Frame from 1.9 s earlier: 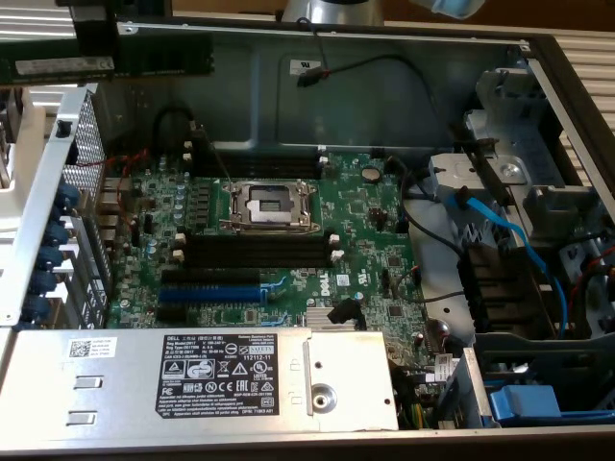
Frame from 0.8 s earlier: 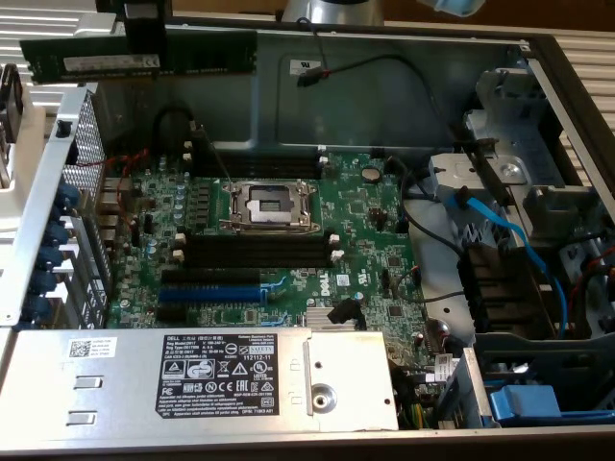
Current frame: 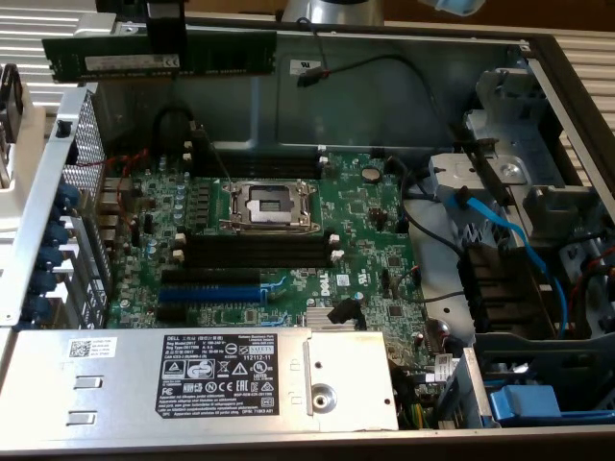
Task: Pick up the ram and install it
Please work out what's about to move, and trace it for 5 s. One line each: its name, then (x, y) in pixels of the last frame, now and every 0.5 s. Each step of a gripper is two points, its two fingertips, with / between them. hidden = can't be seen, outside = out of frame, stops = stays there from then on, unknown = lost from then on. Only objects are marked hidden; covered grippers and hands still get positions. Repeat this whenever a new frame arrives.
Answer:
green RAM stick: (161, 57) (170, 56) (179, 55) (192, 52) (204, 49) (217, 47) (230, 45) (241, 42) (250, 41) (257, 41) (258, 49)
gripper: (170, 45)/(170, 48) (179, 44)/(179, 46) (187, 43)/(187, 45) (199, 40)/(199, 42) (212, 38)/(212, 40) (225, 35)/(225, 37) (239, 33)/(239, 35) (251, 31)/(251, 33) (259, 29)/(260, 31) (264, 31)/(264, 33) (265, 39)/(265, 40)

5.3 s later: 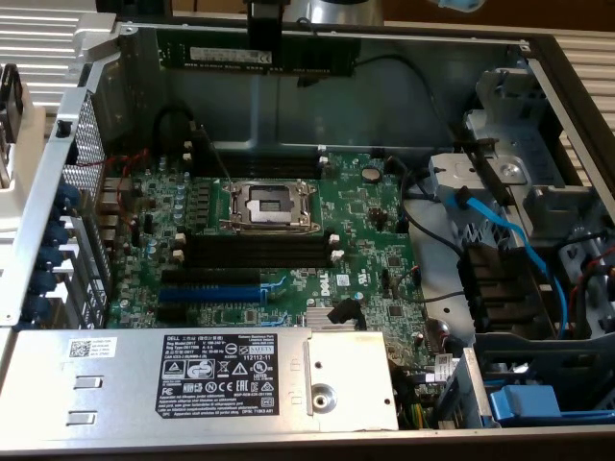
green RAM stick: (258, 53) (259, 59) (259, 65) stops
gripper: (266, 43)/(266, 45) (266, 50)/(266, 52) (266, 56)/(266, 58) stops

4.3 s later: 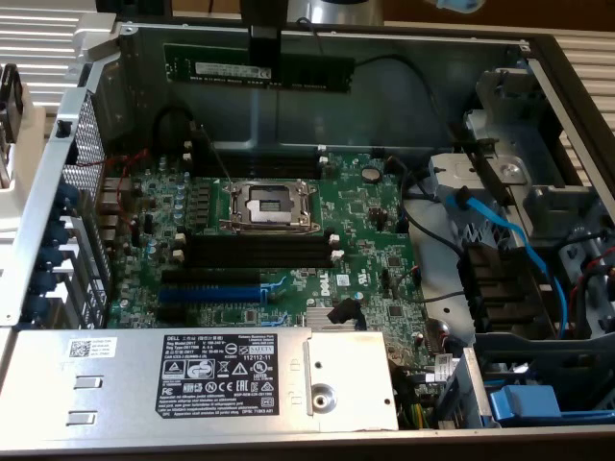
green RAM stick: (258, 68) (258, 69) (257, 70) (256, 71) (256, 73) (256, 75) (256, 78) (256, 83) (257, 87) (256, 91) (256, 94)
gripper: (266, 60)/(266, 62) (265, 60)/(265, 62) (264, 62)/(263, 64) (264, 63)/(264, 64) (262, 63)/(262, 65) (263, 66)/(263, 68) (263, 72)/(263, 74) (263, 77)/(263, 79) (263, 79)/(263, 81) (263, 81)/(263, 83) (263, 86)/(263, 88)

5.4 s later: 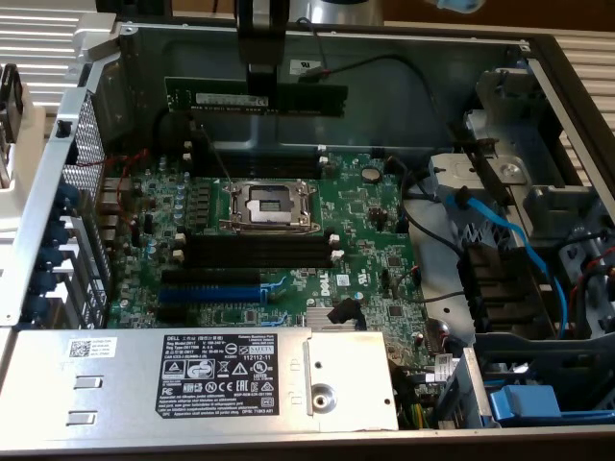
green RAM stick: (256, 97) (256, 101) (256, 107) (256, 113) (256, 123) (256, 134) (256, 143) (256, 153) (256, 166) (256, 174) (257, 182)
gripper: (263, 89)/(263, 91) (262, 95)/(262, 97) (262, 97)/(262, 99) (262, 107)/(262, 109) (262, 117)/(262, 119) (262, 126)/(262, 128) (262, 135)/(262, 137) (262, 145)/(262, 147) (262, 159)/(262, 161) (264, 169)/(264, 171) (266, 176)/(266, 178)

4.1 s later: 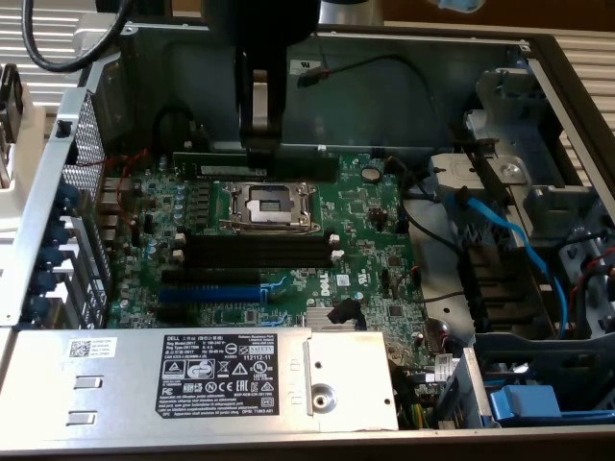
green RAM stick: (256, 168) (257, 176) (257, 183) (258, 191) (259, 198) (259, 204) (259, 210) (259, 215) (259, 219) (259, 223) (259, 227)
gripper: (262, 162)/(262, 164) (265, 170)/(265, 172) (266, 177)/(266, 179) (265, 185)/(265, 187) (265, 192)/(265, 194) (265, 198)/(265, 200) (264, 203)/(264, 205) (264, 209)/(264, 211) (263, 214)/(263, 216) (263, 219)/(263, 221) (265, 221)/(265, 223)

